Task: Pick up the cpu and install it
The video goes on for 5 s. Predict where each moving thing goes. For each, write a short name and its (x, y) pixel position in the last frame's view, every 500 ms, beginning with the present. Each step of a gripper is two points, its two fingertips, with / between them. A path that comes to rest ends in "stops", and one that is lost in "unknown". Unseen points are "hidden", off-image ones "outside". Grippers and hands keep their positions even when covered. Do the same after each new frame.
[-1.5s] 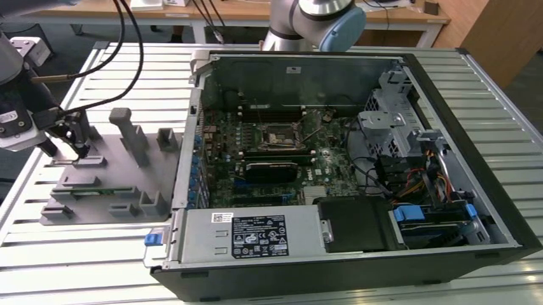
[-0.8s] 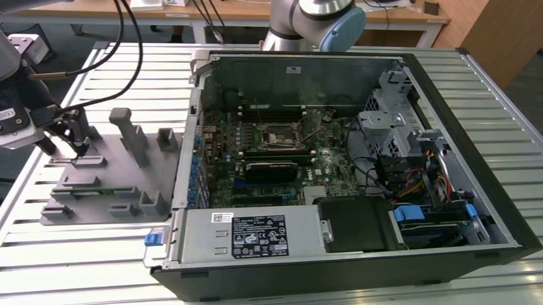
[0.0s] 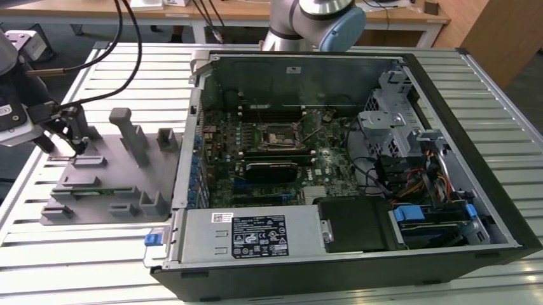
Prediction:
square silver CPU: (62, 150) (61, 148) (60, 147) (58, 145) (57, 144) (56, 143) (55, 142) (54, 140) (53, 138) stops
gripper: (84, 156)/(58, 156) (83, 155)/(57, 155) (82, 154)/(56, 154) (81, 153)/(55, 153) (80, 151)/(54, 152) (79, 150)/(53, 150) (79, 149)/(52, 149) (77, 147)/(51, 148) (77, 146)/(50, 146) stops

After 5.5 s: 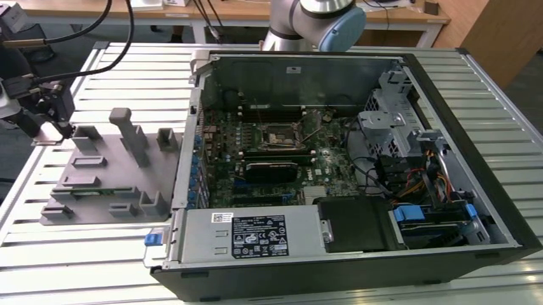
square silver CPU: (48, 134) (47, 132) (45, 131) (44, 129) (42, 128) (40, 126) (38, 124) (37, 123) (35, 121) (34, 119) (32, 118)
gripper: (73, 142)/(46, 142) (72, 140)/(44, 140) (70, 138)/(43, 138) (69, 137)/(42, 137) (68, 136)/(40, 136) (67, 134)/(39, 134) (66, 133)/(38, 133) (65, 131)/(36, 131) (64, 129)/(35, 130) (62, 128)/(33, 128) (61, 126)/(32, 126)

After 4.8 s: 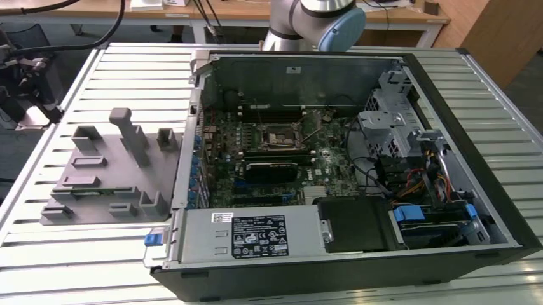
square silver CPU: (33, 119) (31, 117) (29, 115) (28, 113) (26, 112) (24, 110) (22, 108) (19, 104) (17, 101) (14, 97) (10, 92)
gripper: (61, 127)/(33, 127) (60, 125)/(31, 125) (59, 123)/(29, 123) (57, 121)/(28, 122) (56, 120)/(26, 120) (55, 118)/(25, 118) (53, 116)/(23, 117) (52, 114)/(22, 115) (50, 111)/(19, 112) (46, 107)/(15, 108) (43, 102)/(12, 103)

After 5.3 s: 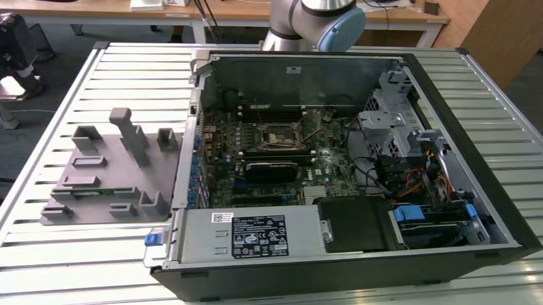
square silver CPU: (8, 89) (3, 83) (2, 79) (1, 77) (5, 77) (10, 77) (15, 77) (20, 77) (26, 76) (31, 76) (36, 75)
gripper: (41, 99)/(9, 99) (37, 93)/(4, 93) (34, 88)/(1, 89) (34, 88)/(1, 88) (38, 87)/(5, 88) (42, 87)/(10, 88) (48, 87)/(15, 87) (53, 86)/(20, 87) (57, 86)/(25, 87) (62, 86)/(30, 86) (67, 85)/(34, 86)

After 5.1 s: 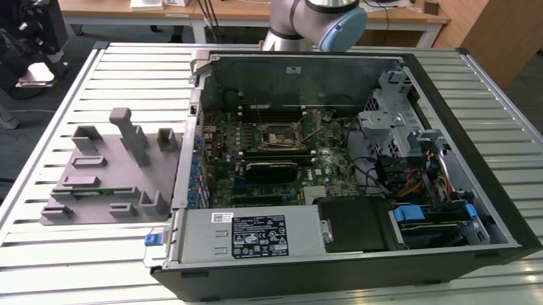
square silver CPU: (36, 75) (41, 75) (46, 74) (51, 74) (56, 73) (61, 72) (66, 71) (71, 70) (77, 70) (83, 69) (89, 69)
gripper: (68, 85)/(35, 85) (72, 85)/(40, 85) (76, 84)/(44, 84) (81, 83)/(49, 84) (85, 83)/(54, 83) (90, 82)/(58, 82) (94, 81)/(62, 82) (99, 81)/(67, 81) (104, 80)/(73, 80) (109, 79)/(78, 80) (115, 78)/(84, 79)

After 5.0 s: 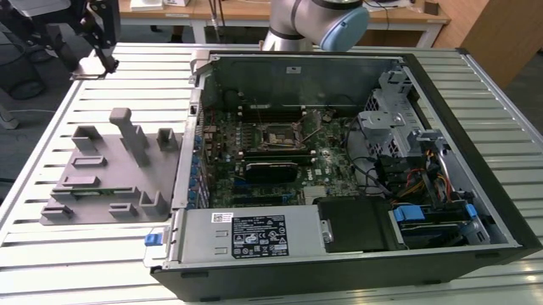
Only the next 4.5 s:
square silver CPU: (89, 69) (96, 66) (104, 62) (115, 59) (127, 58) (143, 58) (154, 58) (162, 58) (169, 58) (175, 58)
gripper: (115, 78)/(84, 79) (120, 77)/(90, 77) (128, 73)/(97, 74) (137, 70)/(107, 70) (149, 68)/(120, 68) (166, 67)/(137, 67) (174, 67)/(145, 67) (182, 67)/(153, 67) (189, 67)/(160, 67) (195, 67)/(166, 67)

